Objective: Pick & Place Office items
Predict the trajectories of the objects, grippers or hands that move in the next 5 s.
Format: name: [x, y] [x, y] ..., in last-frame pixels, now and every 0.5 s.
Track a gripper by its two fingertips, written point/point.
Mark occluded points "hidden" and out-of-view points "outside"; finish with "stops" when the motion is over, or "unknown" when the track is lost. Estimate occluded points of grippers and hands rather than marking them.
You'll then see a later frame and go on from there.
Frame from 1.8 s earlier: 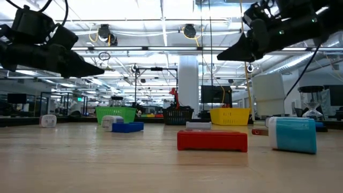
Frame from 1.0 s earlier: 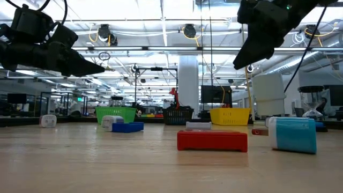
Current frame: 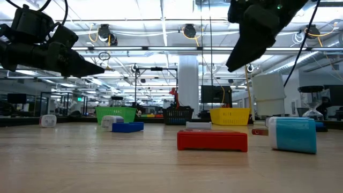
teal and white charger: [290, 135] [290, 135] [292, 135] [293, 135] [292, 134] [289, 132] [263, 106] [231, 81] hidden hidden hidden
robot's right gripper: [227, 65]/[229, 70] [245, 80]/[247, 88] [275, 125]/[273, 125] [275, 87]/[268, 99] [297, 129]/[276, 130] [300, 132]/[285, 131] [275, 113]/[265, 114] [228, 75]/[231, 74] [229, 95]/[234, 94] [229, 106]/[234, 104] [227, 111]/[232, 109]

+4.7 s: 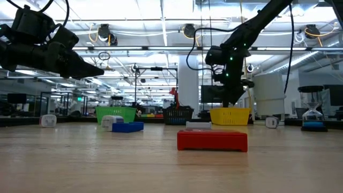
robot's left gripper: [104, 71]/[104, 71] [104, 71]/[104, 71] [104, 71]/[104, 71] [104, 71]/[104, 71] [104, 70]/[103, 70] [108, 60]/[107, 59] [114, 71]/[113, 71] [121, 70]/[120, 70] [140, 89]/[139, 89] [141, 113]/[142, 114] [138, 118]/[139, 119]
robot's right gripper: [227, 107]/[233, 106] [226, 111]/[231, 110] [226, 113]/[232, 112] [225, 113]/[234, 110] [222, 86]/[226, 85] [225, 53]/[225, 53] [228, 56]/[228, 56] [227, 50]/[227, 50] stops

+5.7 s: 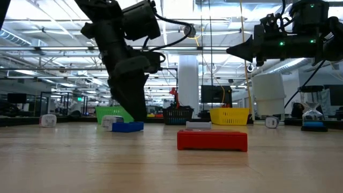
flat blue box: [128, 127] [128, 127] [129, 126] [130, 124] [131, 122] [135, 127] [138, 128] [139, 91] [148, 80] [157, 69] [167, 58]
white and purple charger: [113, 123] [113, 123] [112, 123] [112, 123] [112, 123] [100, 123] [95, 123] stops
robot's left gripper: [139, 119]/[144, 117] [133, 121]/[138, 120] [133, 122]/[138, 120] [141, 116]/[140, 110] [133, 119]/[141, 118] [131, 131]/[139, 131] [128, 131]/[125, 133] [141, 92]/[140, 93] [170, 59]/[172, 57] [171, 57]/[174, 55] [165, 61]/[169, 59]

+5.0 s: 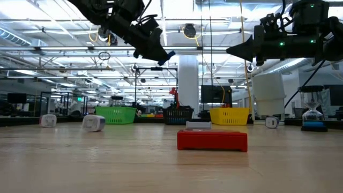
flat blue box: [167, 58] [169, 70] [175, 91] hidden hidden hidden hidden hidden hidden hidden hidden
robot's left gripper: [165, 61]/[169, 59] [165, 70]/[169, 68] [176, 98]/[179, 98] [176, 105]/[179, 105] [175, 112]/[178, 111] [175, 113]/[178, 112] [167, 107]/[168, 108] [163, 81]/[164, 81] [135, 63]/[135, 63] [112, 63]/[112, 63] [112, 63]/[112, 62]
robot's right gripper: [227, 50]/[227, 50] [227, 48]/[227, 49] [227, 49]/[227, 49] [227, 48]/[227, 48] [227, 46]/[227, 46] [227, 46]/[227, 46] [227, 45]/[227, 45] [227, 45]/[227, 46] [227, 41]/[227, 41] [235, 65]/[235, 65] [301, 72]/[305, 71]

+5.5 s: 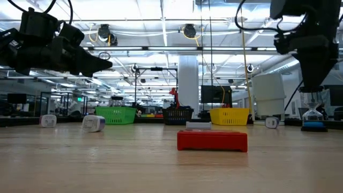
hourglass with blue sand: [312, 109] [312, 109] [312, 109] [258, 94] [204, 80] [177, 88] [166, 99] [168, 109] [165, 108] stops
robot's left gripper: [112, 63]/[112, 63] [112, 63]/[112, 63] [112, 63]/[112, 63] [112, 63]/[112, 63] [113, 63]/[112, 62] [113, 63]/[112, 63] [113, 64]/[112, 63] [113, 64]/[112, 63] [113, 64]/[112, 64] [112, 69]/[111, 69] [132, 69]/[132, 68]
robot's right gripper: [311, 87]/[318, 87] [309, 93]/[313, 93] [309, 93]/[312, 93] [290, 81]/[294, 86] [205, 59]/[208, 66] [165, 80]/[166, 82] [166, 84]/[165, 85] [168, 92]/[165, 92] [162, 85]/[160, 84] [187, 61]/[186, 60] [210, 53]/[210, 53]

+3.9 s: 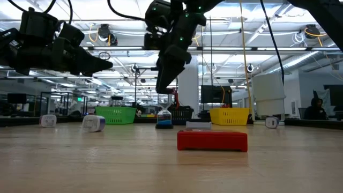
hourglass with blue sand: [165, 108] [165, 108] [165, 108] [165, 108] [165, 108] [165, 108] [161, 105] [146, 89] [130, 72] [117, 94] [112, 104]
robot's left gripper: [113, 64]/[112, 63] [112, 69]/[111, 68] [126, 71]/[126, 71] [150, 80]/[153, 73] [161, 87]/[167, 81] [166, 93]/[171, 91] [170, 95]/[173, 94] [163, 84]/[166, 83] [133, 65]/[139, 64] [118, 85]/[124, 85] [113, 93]/[119, 93]
robot's right gripper: [162, 88]/[159, 88] [181, 58]/[180, 57] [206, 57]/[206, 57] [213, 51]/[213, 51] stops

